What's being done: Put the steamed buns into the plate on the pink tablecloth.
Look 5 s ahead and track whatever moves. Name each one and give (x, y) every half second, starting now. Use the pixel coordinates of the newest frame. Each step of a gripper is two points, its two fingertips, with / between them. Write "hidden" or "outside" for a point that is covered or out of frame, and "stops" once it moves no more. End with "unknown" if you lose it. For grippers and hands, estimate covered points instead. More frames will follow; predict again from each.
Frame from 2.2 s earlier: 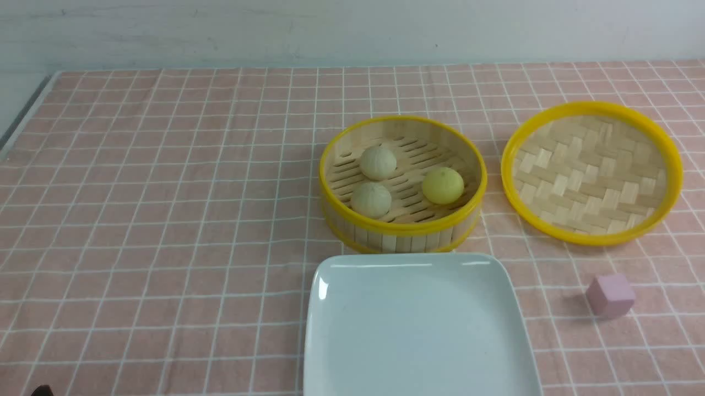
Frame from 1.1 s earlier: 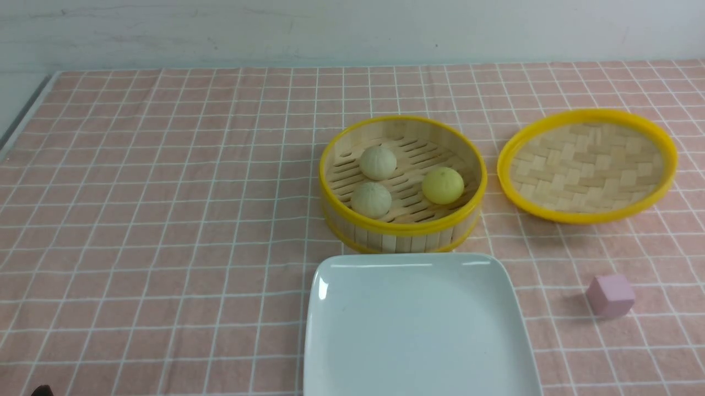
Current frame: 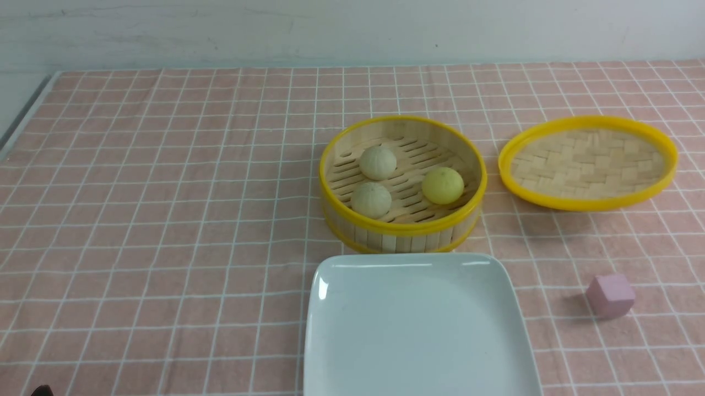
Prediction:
yellow-rimmed bamboo steamer lid: (587, 163) (592, 168) stops
robot's left gripper: outside (0, 367)/(42, 349) outside/(7, 313) outside (10, 184)/(69, 190) (21, 183)/(77, 188) stops
robot's right gripper: outside outside outside (646, 103)/(677, 75) (482, 133)/(499, 111) (435, 164)/(453, 148) (428, 157)/(448, 143) (449, 114)/(473, 100) (444, 187)/(464, 170) (437, 184)/(456, 167) (442, 189)/(448, 184)

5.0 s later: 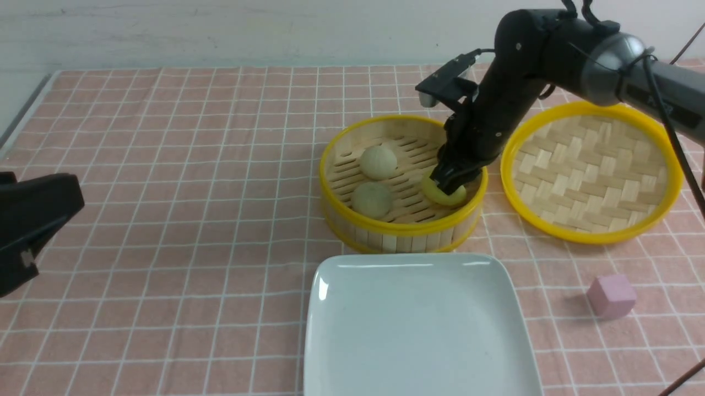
yellow steamed bun: (443, 186) (471, 72) (500, 115) (476, 280) (468, 296) stops
white steamed bun: (371, 200) (371, 200) (371, 200) (371, 200) (371, 200) (371, 200) (371, 200) (371, 200) (371, 200) (361, 166) (354, 152)
robot's left gripper: (20, 183)/(77, 188) (21, 184)/(78, 189) (21, 183)/(78, 188) (21, 183)/(77, 188) (21, 184)/(78, 189) (137, 183)/(178, 191) (278, 146)/(301, 156) (341, 153)/(360, 165) (368, 178)/(390, 193) (378, 193)/(385, 198) (345, 119)/(347, 120)
robot's right gripper: (442, 189)/(448, 184) (487, 22)/(488, 21) (516, 178)/(517, 177) (474, 278)/(474, 277) (464, 301)/(479, 282) (469, 194)/(496, 160) (564, 128)/(597, 81) (578, 164)/(609, 118) (584, 172)/(614, 125) stops

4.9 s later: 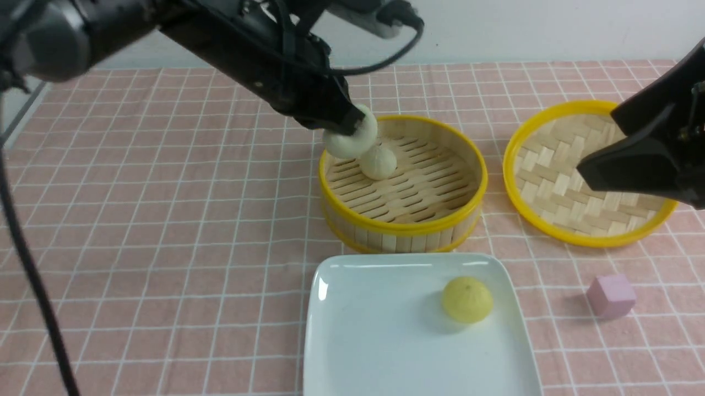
white steamed bun: (350, 132) (368, 233) (394, 293) (408, 297) (401, 300) (403, 311) stops
white steamed bun: (378, 162) (378, 162) (378, 162) (378, 162) (378, 162) (378, 162) (378, 162) (378, 162) (340, 133) (302, 104) (299, 145)
robot's left gripper: (359, 127)/(361, 128) (371, 224)/(373, 225) (398, 285)/(399, 286) (408, 294)/(409, 295) (408, 283)/(422, 301) (377, 193)/(399, 220) (344, 67)/(370, 91) (379, 127)/(403, 142) (380, 148)/(400, 161) (347, 135)/(348, 136) (279, 83)/(281, 84)
robot's right gripper: (584, 174)/(614, 127) (580, 172)/(608, 129) (579, 167)/(606, 125) (579, 167)/(606, 126) (578, 167)/(606, 125) (576, 166)/(603, 126) (579, 180)/(604, 139) (580, 186)/(606, 146) stops

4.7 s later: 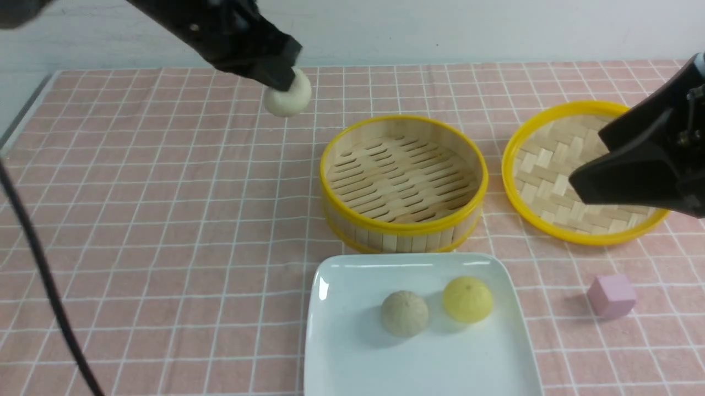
white steamed bun: (286, 92) (307, 180) (328, 267) (343, 326) (346, 338) stops
robot's left gripper: (292, 81)/(294, 81) (315, 211)/(317, 212) (335, 312)/(337, 313) (339, 311)/(346, 316) (337, 224)/(364, 237) (249, 60)/(280, 79) (246, 50)/(277, 68) (251, 54)/(282, 72) (256, 55)/(286, 71) (279, 55)/(309, 67) (262, 14)/(294, 25)
robot's right gripper: (576, 186)/(602, 146) (573, 189)/(598, 150) (577, 200)/(599, 162) (577, 201)/(599, 164) (572, 165)/(598, 129) outside outside outside outside stops

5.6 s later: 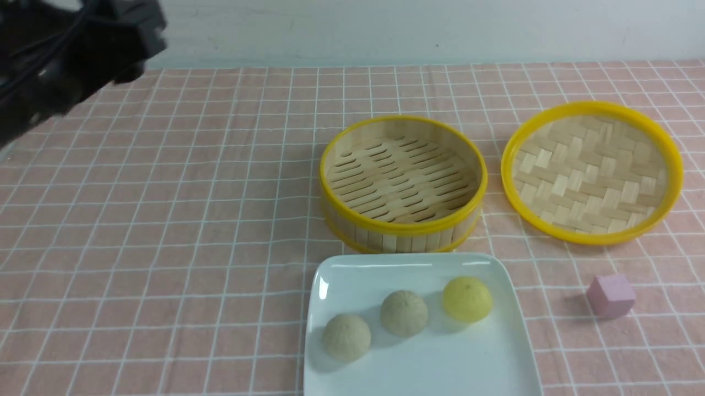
robot's left gripper: (109, 21)/(149, 13) (13, 193)/(57, 193) (46, 245)/(88, 249) (43, 337)/(83, 339) (13, 367)/(57, 364) outside/(34, 393) stops

